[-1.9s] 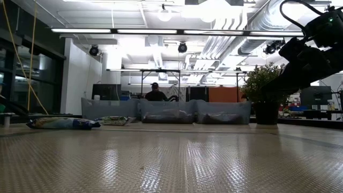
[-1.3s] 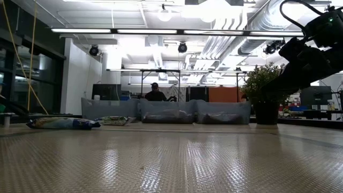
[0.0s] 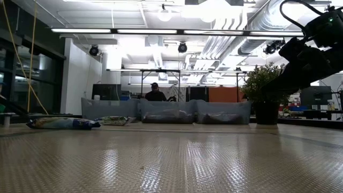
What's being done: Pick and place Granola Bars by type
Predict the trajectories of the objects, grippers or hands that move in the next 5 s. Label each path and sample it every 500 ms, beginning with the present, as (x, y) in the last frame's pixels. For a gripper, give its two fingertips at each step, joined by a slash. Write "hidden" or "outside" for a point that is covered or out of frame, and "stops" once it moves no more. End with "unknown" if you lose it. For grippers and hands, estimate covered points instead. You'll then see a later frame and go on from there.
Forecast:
wrapped granola bar: hidden hidden hidden (132, 9) (128, 57) (116, 107) (114, 117) stops
robot's left gripper: outside outside outside (133, 3)/(135, 1) (126, 43)/(127, 40) (122, 65)/(123, 63) (115, 70)/(116, 69) (118, 85)/(119, 84) (117, 89)/(117, 88) (114, 85)/(115, 82) (118, 86)/(112, 81)

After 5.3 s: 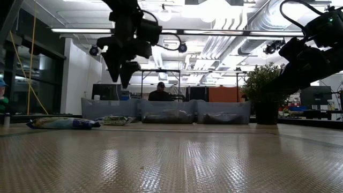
green granola bar: (114, 121) (114, 121) (114, 121) (114, 121) (114, 121) (114, 121) (115, 120) (117, 116) (130, 76) (131, 24) (116, 8)
robot's left gripper: (123, 88)/(115, 82) (109, 113)/(100, 110) (112, 125)/(104, 127) (110, 129)/(102, 130) (112, 130)/(105, 131) (111, 130)/(107, 131) (114, 126)/(112, 126) (115, 121)/(113, 121) (135, 82)/(135, 80) (139, 15)/(138, 12) outside

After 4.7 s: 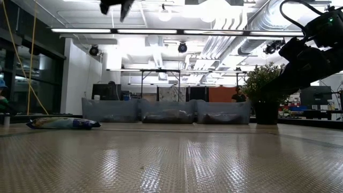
green granola bar: (126, 6) (109, 10) (107, 37) (106, 62) (106, 80) (107, 99) (108, 112) (109, 117) stops
robot's left gripper: (132, 0)/outside (113, 6)/(115, 4) (112, 36)/(114, 36) (106, 66)/(107, 66) (105, 84)/(105, 83) (113, 104)/(113, 104) (115, 107)/(115, 107) (120, 87)/(120, 87) (126, 15)/(122, 2) outside outside

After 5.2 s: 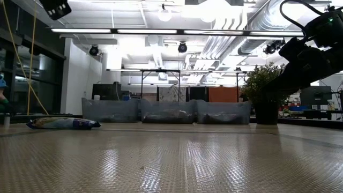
blue granola bar: (63, 123) (63, 123) (63, 123) (63, 123) (63, 123) (63, 123) (63, 123) (64, 123) (66, 123) (94, 76) (121, 29)
robot's left gripper: (64, 3)/outside (60, 50)/(43, 36) (64, 76)/(46, 71) (71, 98)/(57, 100) (74, 113)/(63, 113) (65, 127)/(53, 129) (60, 133)/(48, 135) (59, 133)/(51, 135) (58, 133)/(54, 134) (83, 116)/(81, 117) (125, 55)/(125, 53)

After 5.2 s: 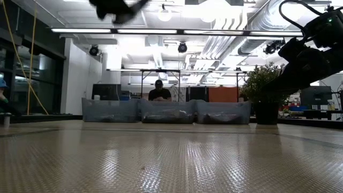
blue granola bar: (132, 10) hidden (120, 20) (114, 57) (111, 77) (109, 89) (111, 99) (108, 111) (107, 114) stops
robot's left gripper: (132, 15)/(133, 12) outside (117, 21)/(120, 21) (114, 58)/(115, 58) (111, 78)/(112, 78) (109, 88)/(109, 88) (111, 96)/(111, 96) (114, 95)/(114, 96) (115, 93)/(115, 93) (139, 58)/(139, 58) (141, 14)/(141, 14)

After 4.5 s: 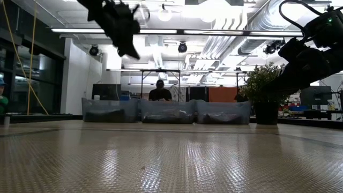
robot's left gripper: (139, 58)/(139, 58) (141, 14)/(141, 14) outside outside (74, 5)/(74, 5) (70, 15)/(70, 15) (76, 15)/(76, 15) (82, 23)/(82, 23) (87, 42)/(87, 42) (83, 46)/(83, 46) (83, 51)/(83, 51)

